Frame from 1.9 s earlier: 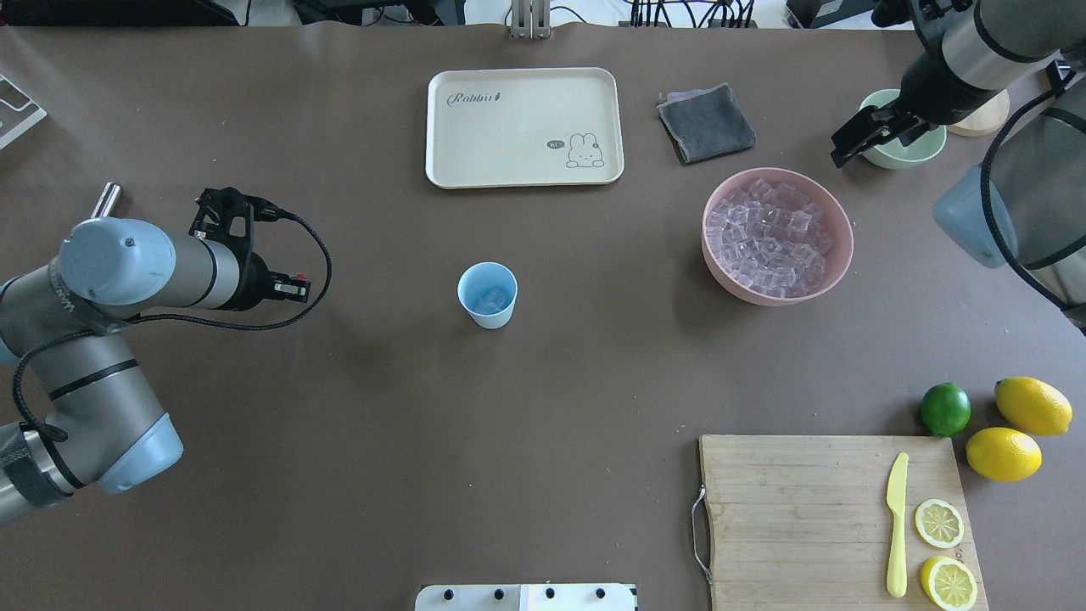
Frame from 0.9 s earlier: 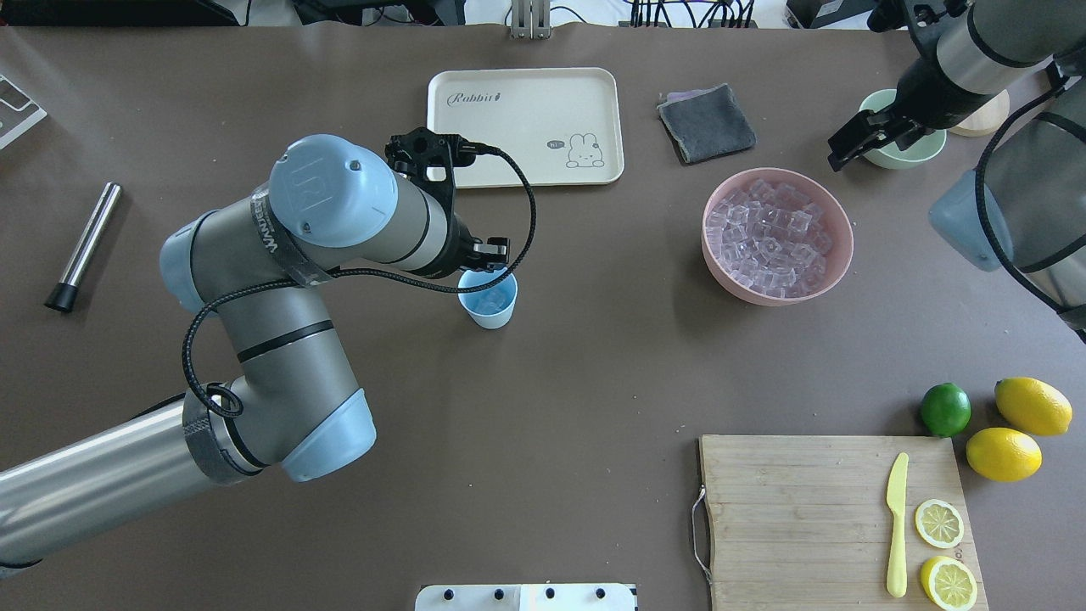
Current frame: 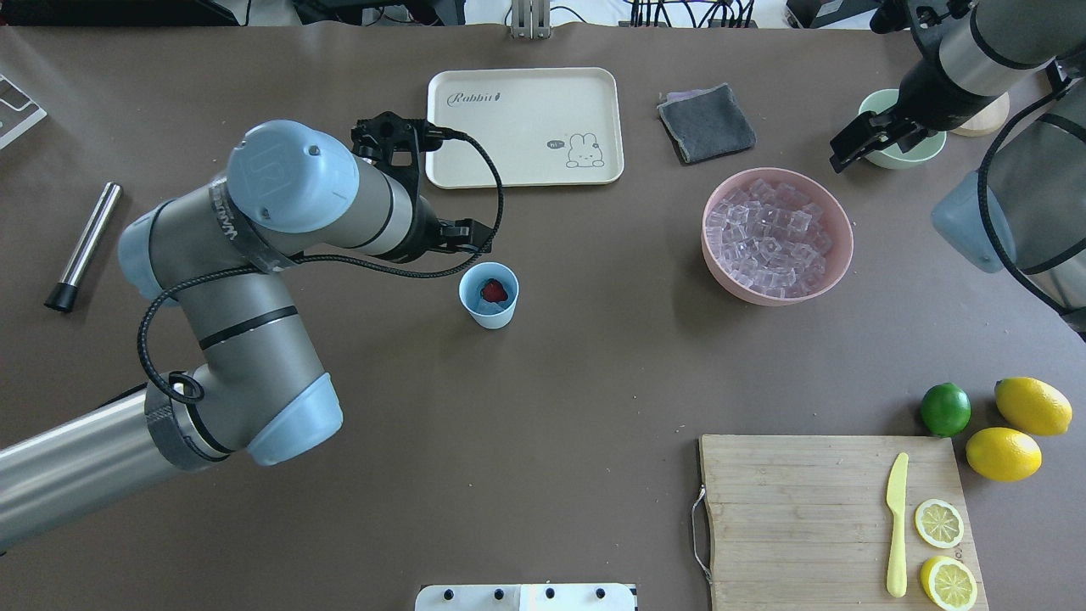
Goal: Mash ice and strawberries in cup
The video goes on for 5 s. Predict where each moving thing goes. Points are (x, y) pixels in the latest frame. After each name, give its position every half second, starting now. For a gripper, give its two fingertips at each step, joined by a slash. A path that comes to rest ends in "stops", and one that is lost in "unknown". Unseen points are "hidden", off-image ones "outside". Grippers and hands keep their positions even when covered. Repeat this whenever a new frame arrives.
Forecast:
steel muddler with black tip: (85, 248) (85, 248) (85, 248) (85, 248) (85, 248) (85, 248) (85, 248) (85, 248) (91, 227) (212, 169) (333, 127)
robot's left gripper: (406, 239)/(471, 242) (165, 136)/(230, 147) (39, 158)/(104, 163) (24, 168)/(88, 173) (38, 180)/(100, 185) (48, 192)/(109, 197) (52, 219)/(109, 225) (82, 229)/(117, 234) (97, 215)/(113, 218) (180, 118)/(197, 120) (347, 124)/(365, 123)
robot's right gripper: (837, 166)/(898, 146) (838, 168)/(899, 148) (838, 172)/(899, 154) (959, 172)/(1017, 151) outside outside outside outside outside outside outside

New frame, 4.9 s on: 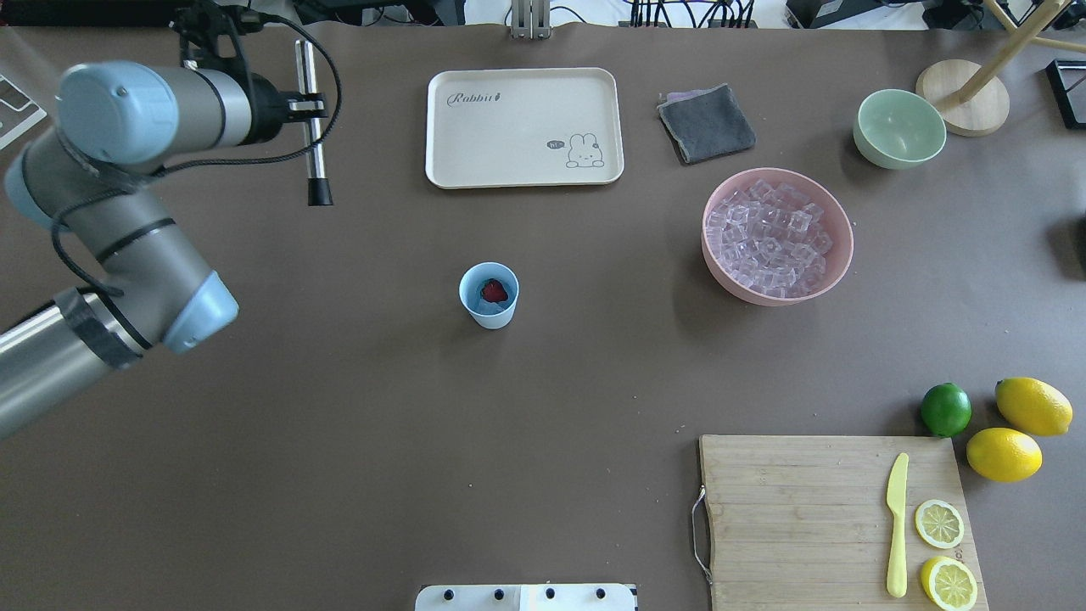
steel muddler with black tip: (312, 122) (391, 142) (448, 167) (469, 199) (485, 217) (487, 218) (485, 188) (487, 210) (475, 217) (389, 139) (298, 77)
robot's left gripper: (304, 106)/(321, 105) (402, 147)/(424, 147) (439, 143)/(463, 143) (457, 176)/(478, 176) (475, 202)/(496, 202) (475, 190)/(496, 192) (472, 167)/(494, 168) (474, 198)/(495, 199) (477, 207)/(498, 209) (441, 133)/(463, 133) (246, 53)/(267, 55)

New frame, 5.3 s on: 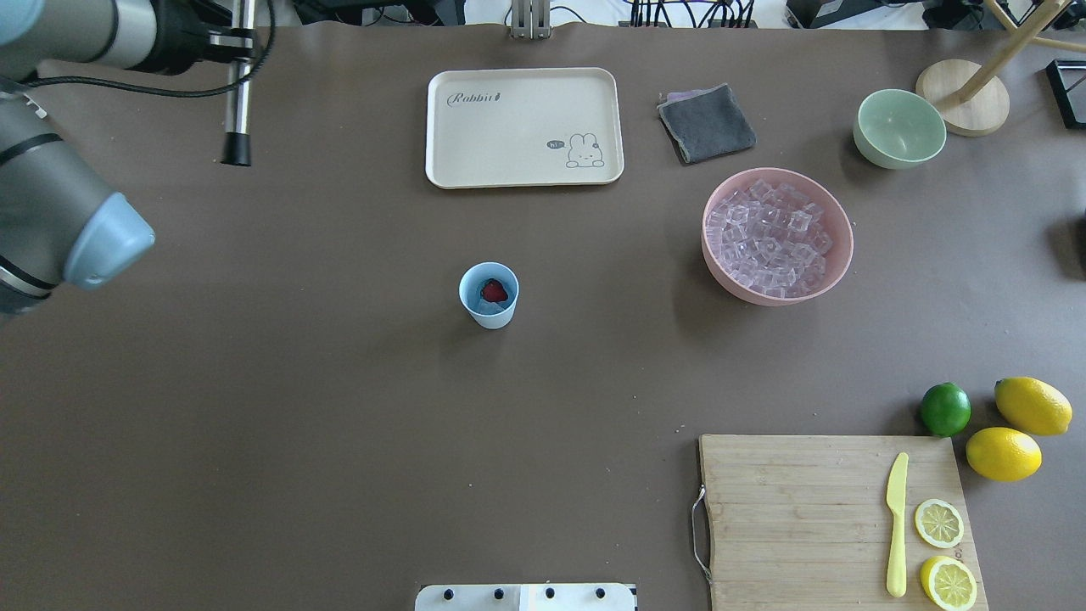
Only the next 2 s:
steel muddler with black tip: (241, 68) (11, 182) (24, 235) (29, 247) (34, 258)
robot's left gripper: (107, 77)/(128, 79) (9, 161)/(29, 164) (27, 220)/(47, 223) (10, 190)/(60, 195) outside

